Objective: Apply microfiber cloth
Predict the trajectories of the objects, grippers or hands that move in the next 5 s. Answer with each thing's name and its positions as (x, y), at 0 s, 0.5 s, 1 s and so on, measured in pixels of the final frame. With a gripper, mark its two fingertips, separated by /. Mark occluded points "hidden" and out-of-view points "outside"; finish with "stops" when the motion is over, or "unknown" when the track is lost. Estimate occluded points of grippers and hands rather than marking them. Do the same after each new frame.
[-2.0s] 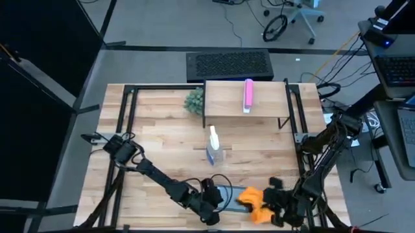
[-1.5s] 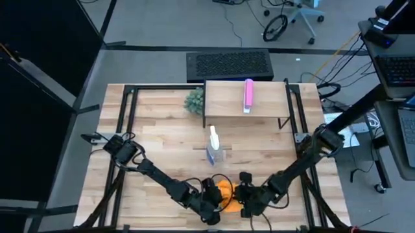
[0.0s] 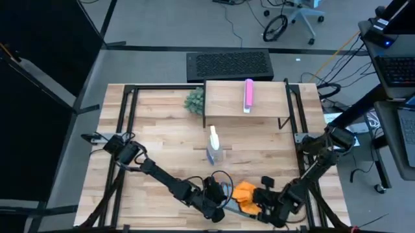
orange microfiber cloth: (248, 197) (234, 206) (246, 208) (256, 209) (263, 206) (268, 204) (268, 205) (268, 207) (277, 193) (282, 180) (277, 191)
right gripper: (250, 196)/(249, 199) (240, 203)/(239, 206) (248, 204)/(248, 208) (256, 204)/(255, 208) (261, 203)/(260, 206) (265, 202)/(265, 205) (266, 203)/(265, 206) (266, 205)/(265, 208) (274, 191)/(273, 194) (282, 178)/(281, 181) (279, 189)/(277, 196)

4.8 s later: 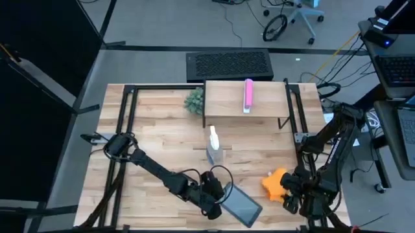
orange microfiber cloth: (278, 185) (277, 199) (280, 193) (282, 187) stops
teal-backed tablet: (239, 204) (239, 204) (239, 204) (239, 204) (239, 205) (241, 204) (242, 203) (249, 191) (257, 162) (255, 145) (254, 143)
left gripper: (224, 192)/(223, 196) (226, 188)/(224, 195) (227, 187)/(224, 196) (228, 185)/(224, 197) (229, 185)/(223, 197) (228, 187)/(223, 199) (227, 191)/(224, 201) (222, 189)/(221, 197) (218, 184)/(218, 191) (221, 186)/(221, 193) (220, 188)/(221, 195)
right gripper: (281, 181)/(279, 184) (276, 201)/(272, 213) (270, 208)/(265, 218) (264, 215)/(258, 222) (257, 217)/(253, 223) (254, 212)/(251, 217) (252, 206)/(250, 211) (255, 192)/(254, 196) (260, 167)/(258, 170) (256, 152)/(254, 156) (259, 151)/(254, 157)

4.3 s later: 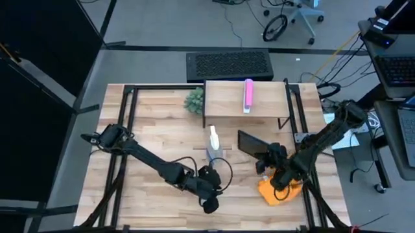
left gripper: (221, 185)/(222, 193) (220, 187)/(221, 194) (220, 189)/(220, 196) (217, 188)/(218, 195) (209, 178)/(209, 184) (200, 168)/(200, 173) (192, 158)/(193, 164) (190, 147)/(193, 157) (188, 145)/(192, 156) (186, 148)/(190, 158) (185, 155)/(189, 166)
right gripper: (255, 152)/(254, 155) (258, 152)/(254, 156) (261, 151)/(255, 157) (262, 151)/(255, 158) (258, 149)/(253, 159) (255, 148)/(251, 160) (251, 146)/(247, 160) (243, 144)/(239, 157) (240, 143)/(237, 155) (242, 145)/(240, 155) (248, 150)/(246, 157)

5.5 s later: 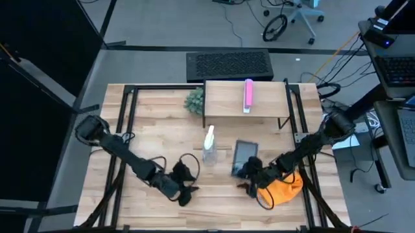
teal-backed tablet: (244, 159) (239, 182) (238, 183) (236, 185) (235, 186) (236, 177) (236, 169) (236, 164) (236, 165) (230, 168) (221, 170)
left gripper: (196, 179)/(199, 188) (215, 187)/(217, 195) (224, 186)/(227, 194) (225, 188)/(228, 196) (225, 190)/(228, 198) (223, 185)/(227, 193) (221, 181)/(225, 187) (225, 173)/(226, 178) (229, 169)/(227, 173) (223, 171)/(222, 174) (213, 174)/(213, 177)
right gripper: (237, 173)/(237, 186) (250, 181)/(248, 194) (252, 179)/(245, 188) (247, 183)/(241, 190) (246, 186)/(241, 191) (245, 176)/(241, 177) (244, 165)/(241, 163) (244, 160)/(242, 157) (243, 160)/(241, 157) (247, 166)/(243, 168) (255, 173)/(249, 186)

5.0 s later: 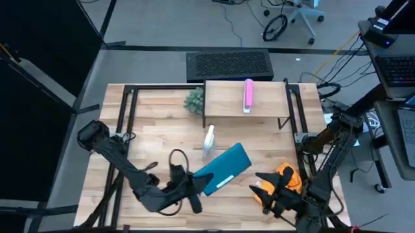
teal-backed tablet: (221, 170) (184, 141) (181, 126) (188, 138) (194, 150) (200, 161) (199, 166) (199, 171) (197, 177) (194, 182) (191, 175)
clear spray bottle: (209, 147) (209, 147) (209, 147) (212, 151) (215, 156) (219, 160) (222, 162) (225, 164) stops
left gripper: (213, 174)/(213, 177) (170, 153)/(172, 155) (175, 131)/(178, 134) (181, 143)/(183, 146) (187, 155)/(189, 158) (192, 165)/(193, 168) (192, 169)/(193, 172) (192, 174)/(193, 177) (190, 178)/(192, 182) (187, 183)/(189, 186) (184, 175)/(185, 179)
right gripper: (255, 173)/(249, 186) (241, 170)/(237, 185) (227, 155)/(224, 168) (227, 157)/(225, 171) (226, 160)/(226, 173) (227, 161)/(227, 175) (230, 159)/(230, 172) (233, 156)/(233, 169) (238, 155)/(237, 169) (244, 157)/(242, 170) (246, 156)/(244, 170)

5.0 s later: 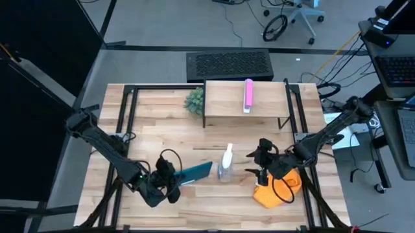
teal-backed tablet: (191, 175) (191, 169) (189, 161) (190, 142) (198, 132) (206, 129) (214, 127) (221, 133) (219, 129) (199, 136) (176, 161)
clear spray bottle: (226, 164) (226, 164) (226, 164) (226, 164) (222, 162) (222, 161) (221, 160) stops
left gripper: (184, 175)/(185, 179) (184, 171)/(185, 174) (183, 162)/(184, 166) (183, 144)/(184, 147) (191, 134)/(193, 137) (199, 131)/(200, 135) (206, 129)/(207, 132) (210, 134)/(210, 137) (210, 130)/(210, 133) (191, 136)/(191, 139) (170, 159)/(170, 162)
right gripper: (246, 156)/(244, 170) (245, 155)/(244, 171) (243, 155)/(242, 173) (239, 151)/(236, 172) (230, 144)/(224, 164) (228, 143)/(222, 163) (227, 143)/(220, 162) (226, 146)/(220, 164) (226, 146)/(221, 161) (243, 152)/(241, 169) (258, 164)/(257, 181)

